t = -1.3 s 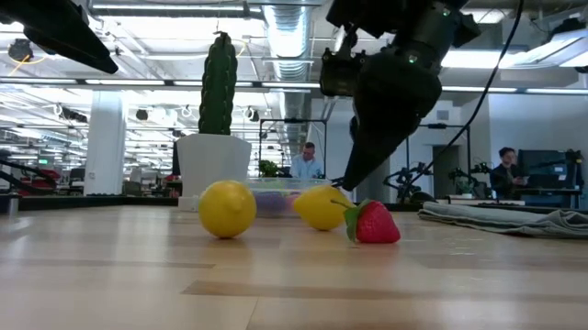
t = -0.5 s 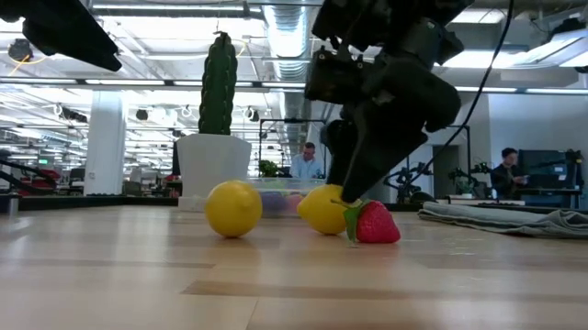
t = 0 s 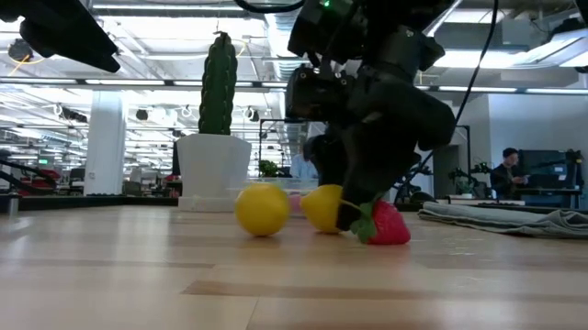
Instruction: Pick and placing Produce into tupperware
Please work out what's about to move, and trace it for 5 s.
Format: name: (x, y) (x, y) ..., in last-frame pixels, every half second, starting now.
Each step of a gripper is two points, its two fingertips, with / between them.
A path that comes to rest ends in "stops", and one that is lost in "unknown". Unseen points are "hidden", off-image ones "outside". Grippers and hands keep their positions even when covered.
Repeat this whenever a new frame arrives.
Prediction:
yellow lemon: (331, 209) (334, 209) (337, 209) (341, 209) (341, 199) (341, 190) (322, 154) (302, 118) (299, 116) (295, 130) (296, 158)
yellow lemon: (262, 209) (270, 209) (278, 208) (287, 208) stops
robot's left gripper: (119, 68)/(115, 53) (119, 68)/(115, 53) (119, 68)/(115, 53) (119, 68)/(115, 53) (120, 68)/(115, 53) (119, 69)/(115, 54) (123, 66)/(118, 54) (126, 63)/(123, 50) (131, 58)/(129, 46) stops
robot's right gripper: (342, 225)/(319, 224) (344, 227)/(327, 226) (343, 226)/(328, 226) (345, 226)/(330, 226) (344, 225)/(330, 226) (343, 205)/(331, 210) (321, 128)/(317, 143) (296, 116)/(300, 127) (287, 116)/(296, 126) (285, 135)/(297, 145) (283, 162)/(296, 170)

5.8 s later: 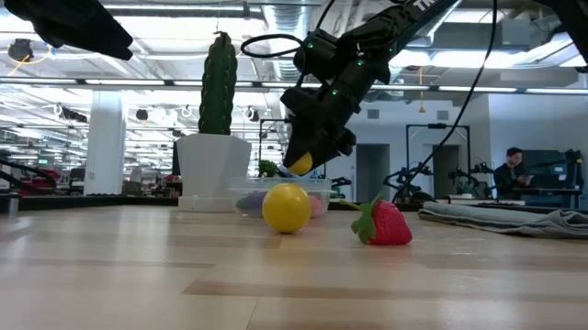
yellow lemon: (300, 162) (295, 195) stops
robot's left gripper: (132, 56)/(131, 44) (133, 55)/(131, 44) (140, 56)/(140, 48) (139, 57)/(140, 49) (139, 57)/(139, 49) (138, 59)/(138, 50) (140, 58)/(140, 49) stops
robot's right gripper: (286, 164)/(301, 173) (284, 152)/(299, 166) (333, 86)/(336, 112) (376, 86)/(364, 115) (402, 134)/(392, 155) (407, 159)/(402, 176) (412, 178)/(402, 187) (398, 227)/(386, 228) (378, 229)/(372, 233) (372, 229)/(369, 233) (372, 230)/(369, 233)

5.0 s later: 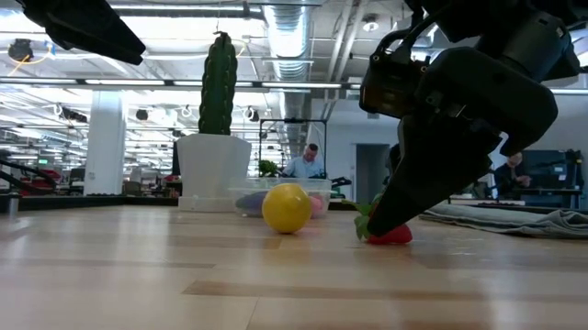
red strawberry with green leaves: (384, 222) (375, 197) (361, 160) (339, 123) (319, 118) (302, 140) (285, 166) (270, 182) stops
robot's left gripper: (142, 61)/(144, 52) (142, 61)/(144, 52) (142, 61)/(144, 52) (142, 61)/(144, 52) (143, 60)/(145, 51) (144, 61)/(147, 52) (144, 61)/(147, 52) (144, 61)/(147, 52) (145, 61)/(147, 52) (188, 65)/(179, 60) (243, 101)/(223, 99)
robot's right gripper: (372, 230)/(369, 233) (373, 230)/(371, 235) (357, 192)/(358, 203) (325, 117)/(329, 130) (302, 110)/(309, 117) (292, 137)/(300, 143) (275, 164)/(284, 169) (274, 162)/(287, 169) (270, 105)/(281, 119) (317, 54)/(322, 76) (376, 61)/(382, 88)

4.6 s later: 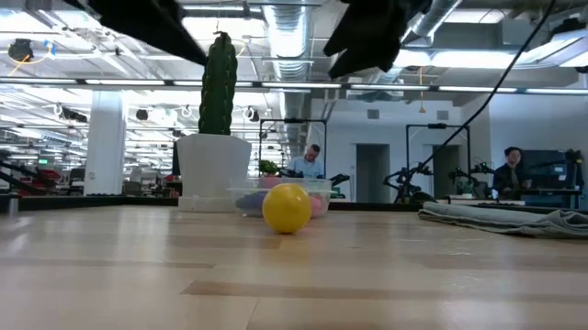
yellow lemon: (287, 208) (287, 208) (287, 208) (287, 208) (287, 208) (284, 208) (273, 208) (266, 208) (266, 208) (263, 208) (275, 186)
robot's left gripper: (204, 63)/(193, 57) (251, 110)/(228, 109) (291, 134)/(261, 144) (304, 155)/(268, 166) (304, 158)/(254, 174) (303, 193)/(249, 212) (301, 202)/(242, 220) (298, 226)/(243, 237) (290, 228)/(248, 232) (288, 228)/(251, 231) (296, 206)/(262, 206)
robot's right gripper: (326, 53)/(331, 76) (396, 66)/(403, 95) (507, 75)/(516, 112) (546, 64)/(555, 111) (527, 69)/(538, 110) (520, 70)/(532, 110) (519, 74)/(532, 112) stops

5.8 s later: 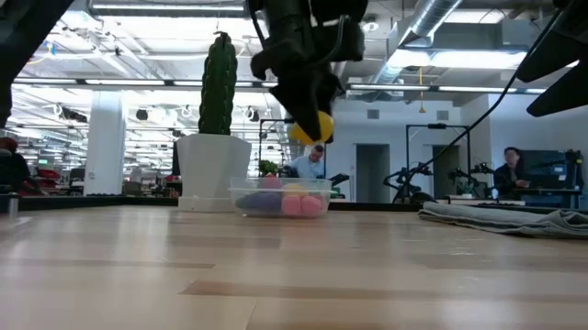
yellow lemon: (311, 127) (307, 135) (302, 142) (305, 143) (305, 148) (304, 152) (295, 164) (290, 178) stops
robot's left gripper: (330, 141)/(318, 139) (316, 150)/(309, 149) (313, 153)/(310, 152) (317, 152)/(316, 151) (315, 158)/(315, 156) (311, 162)/(311, 160) (298, 179)/(297, 177) (301, 180)/(301, 177) (319, 137)/(320, 124) outside outside
robot's right gripper: (521, 79)/(532, 114) (521, 81)/(532, 115) (521, 81)/(532, 115) (520, 81)/(532, 115) (520, 80)/(532, 115) (520, 80)/(532, 115) (520, 81)/(532, 115) (517, 82)/(530, 116) (504, 87)/(519, 117) (455, 86)/(475, 111) (416, 92)/(440, 108)

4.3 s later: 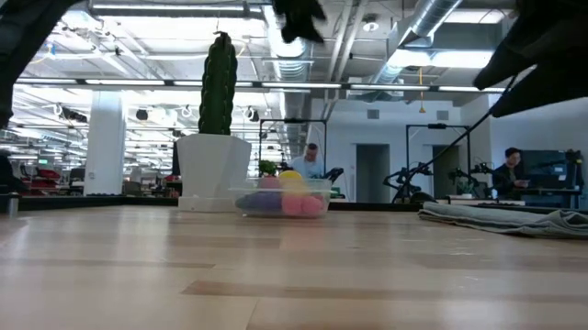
robot's left gripper: (325, 52)/(325, 32) outside outside outside outside outside outside outside outside outside (152, 25)/outside
robot's right gripper: (477, 88)/(494, 116) (431, 80)/(452, 102) (387, 75)/(410, 94) outside/(353, 4) outside/(352, 7) outside outside outside outside outside outside

